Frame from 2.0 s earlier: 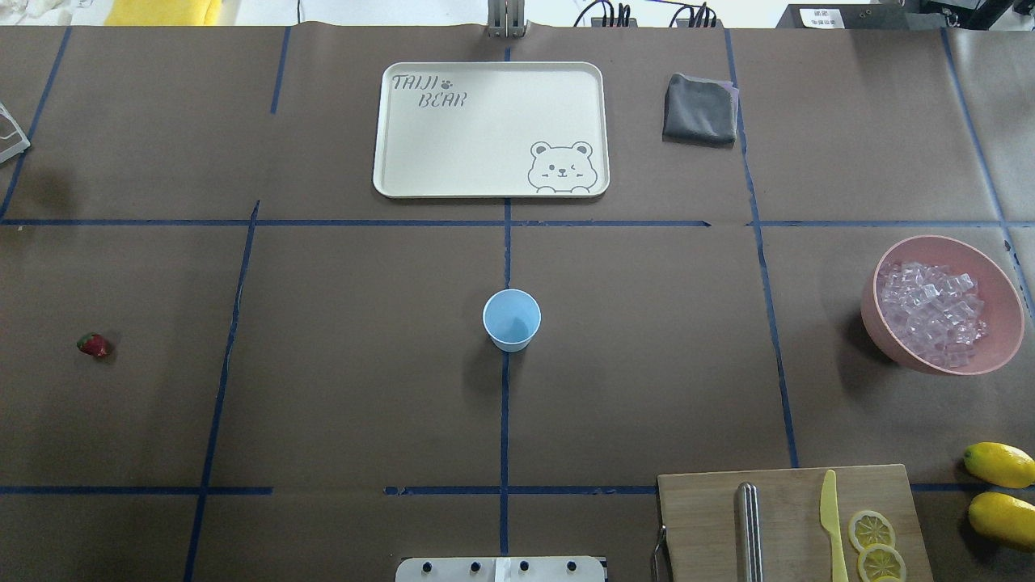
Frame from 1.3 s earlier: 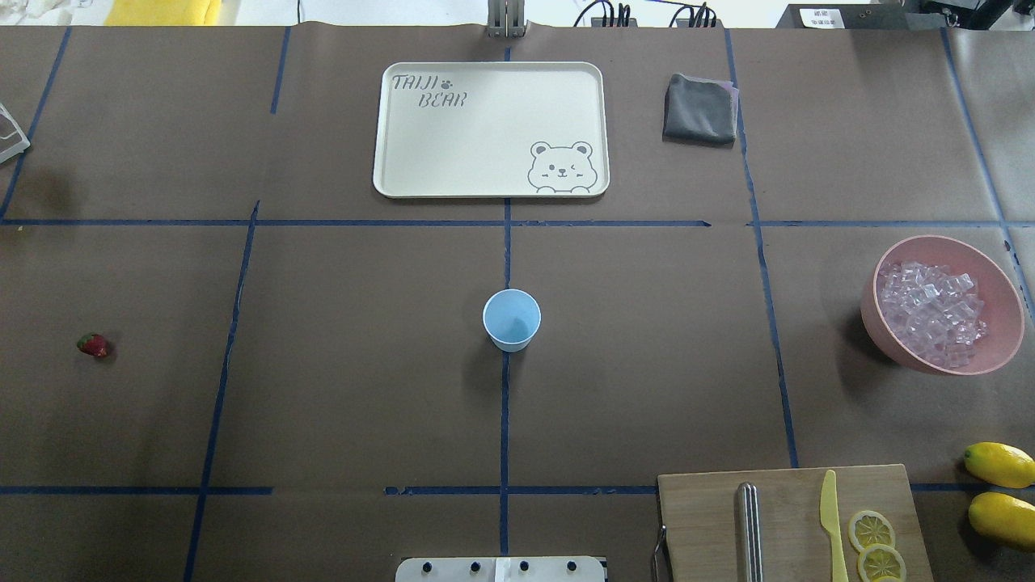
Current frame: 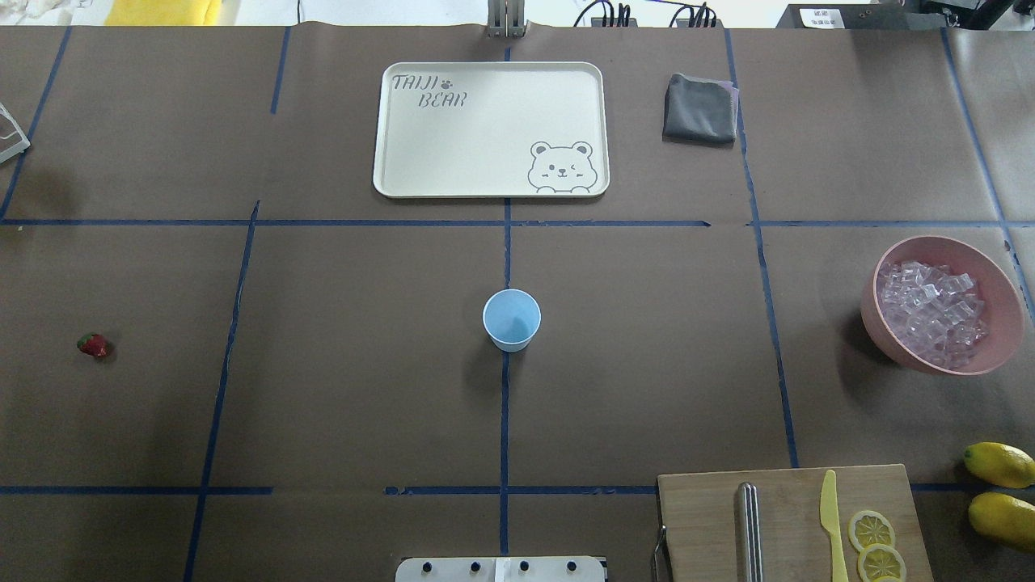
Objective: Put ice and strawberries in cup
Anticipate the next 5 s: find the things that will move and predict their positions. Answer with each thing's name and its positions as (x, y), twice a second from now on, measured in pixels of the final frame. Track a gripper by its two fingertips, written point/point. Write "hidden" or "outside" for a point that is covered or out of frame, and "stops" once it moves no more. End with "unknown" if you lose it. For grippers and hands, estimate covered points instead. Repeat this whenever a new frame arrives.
clear ice cube: (943, 294) (943, 294) (943, 294) (943, 294) (943, 294) (943, 294) (943, 294) (943, 294) (945, 293) (949, 291) (961, 280)
robot's right gripper: outside (996, 218)/outside (967, 258)/(1004, 240) (955, 279)/(988, 262) (949, 281)/(981, 265) (945, 282)/(977, 266) (947, 283)/(979, 267) (944, 291)/(975, 275) (946, 297)/(976, 282) (950, 296)/(970, 286) (959, 288)/(970, 282)

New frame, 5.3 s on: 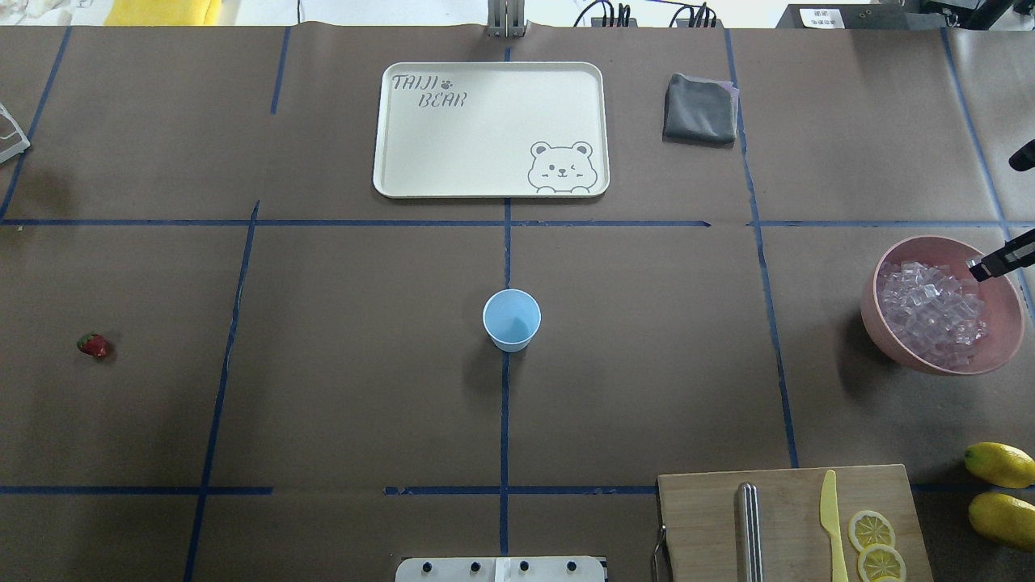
clear ice cube: (972, 268) (951, 226) (857, 189) hidden hidden hidden hidden hidden (513, 331) stops
robot's right gripper: (977, 275)/(989, 269) (964, 230)/(978, 224) (782, 206)/(797, 203) (604, 265)/(620, 263) (524, 302)/(540, 300) (514, 315)/(530, 313) (496, 316)/(529, 311) (479, 312)/(545, 303) (530, 278)/(598, 270) (675, 244)/(747, 226) (791, 260)/(858, 229)

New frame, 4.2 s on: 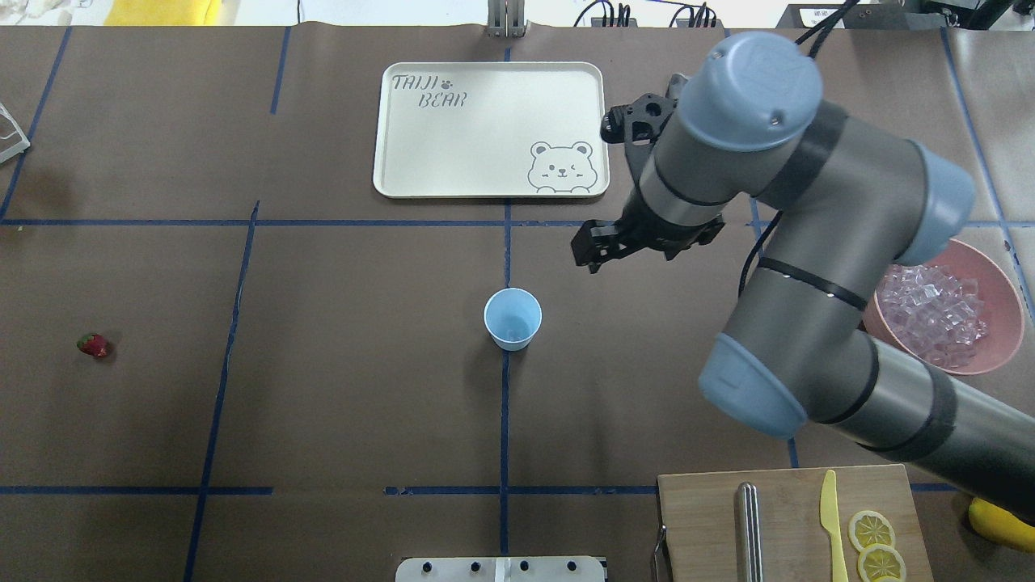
robot's right gripper: (588, 266)/(657, 254) (720, 245)/(792, 224) (820, 268)/(885, 235) (892, 288)/(947, 250) (946, 302)/(995, 260) (951, 304)/(997, 265) (953, 309)/(999, 273) (952, 311)/(996, 277) (948, 316)/(985, 286) (942, 324)/(975, 297) (944, 327)/(976, 301)

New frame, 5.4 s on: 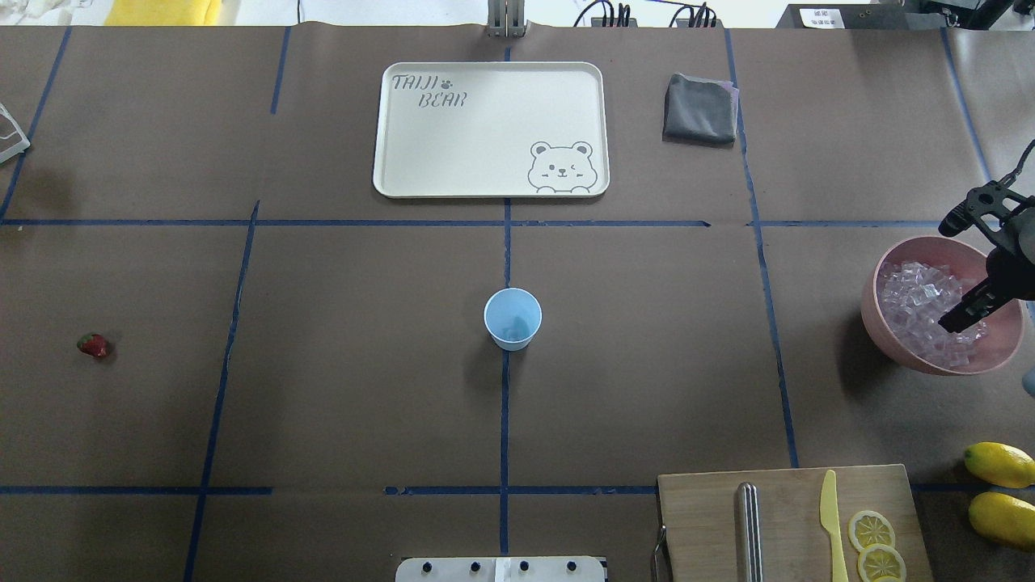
clear ice cube: (946, 327) (953, 327) (959, 327) (910, 299) (844, 263) (778, 227) (684, 257) (589, 289) (512, 315) stops
robot's right gripper: (946, 327)/(974, 305) (949, 324)/(969, 308) (959, 324)/(970, 315) (995, 312)/(1007, 303) (965, 264)/(977, 255) (783, 227)/(797, 222) (617, 256)/(633, 254) (515, 294)/(531, 292) (503, 312)/(518, 311) (485, 310)/(528, 305) (483, 304)/(539, 297)

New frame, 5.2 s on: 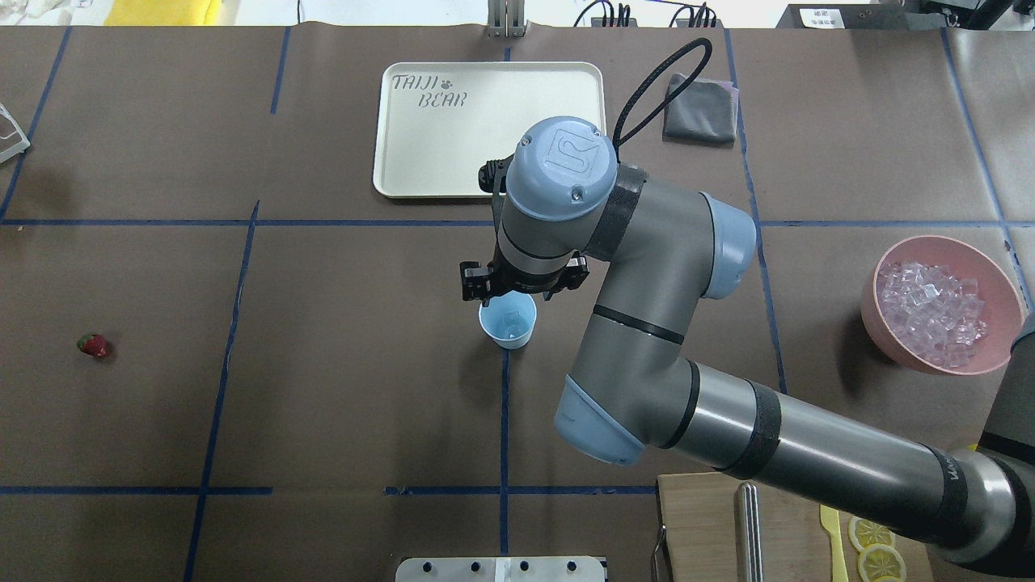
robot's right gripper: (487, 300)/(543, 294) (490, 293)/(548, 287) (564, 265)/(631, 261) (690, 240)/(755, 223) (818, 245)/(877, 213) (889, 259)/(944, 224) (908, 276)/(961, 243) (919, 290)/(971, 261) (923, 297)/(975, 271) (918, 296)/(968, 271) (908, 296)/(957, 272)

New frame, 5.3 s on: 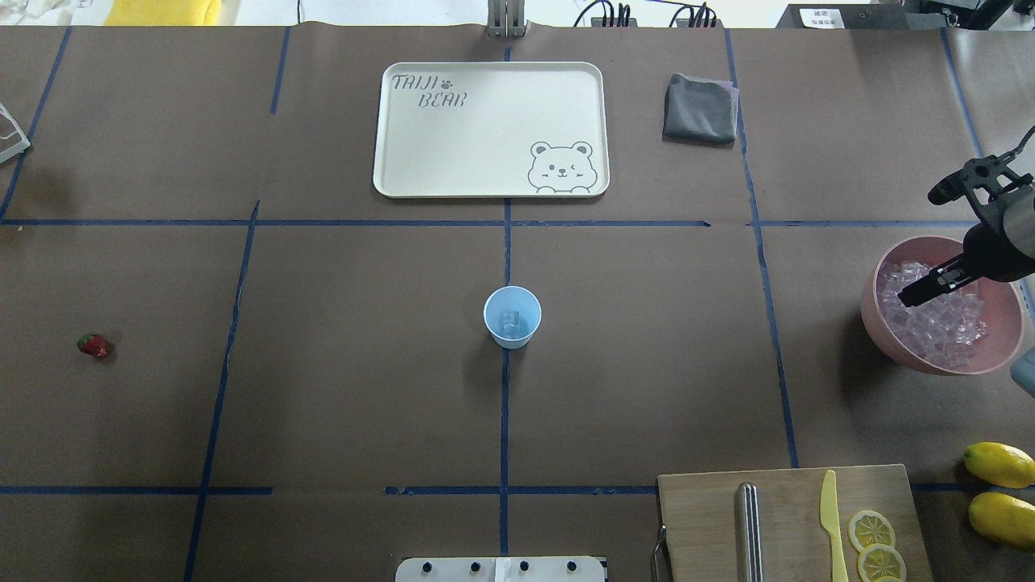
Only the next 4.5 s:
clear ice cube: (910, 307) (910, 307) (910, 307) (910, 307) (910, 307) (910, 307) (919, 303) (917, 279) (781, 257) (657, 282)
robot's right gripper: (904, 300)/(949, 277) (904, 303)/(943, 282) (904, 304)/(939, 286) (906, 306)/(940, 288) (909, 306)/(937, 292) (913, 306)/(926, 299) (916, 304)/(928, 297) (916, 276)/(929, 270) (783, 253)/(799, 248) (633, 287)/(651, 284)

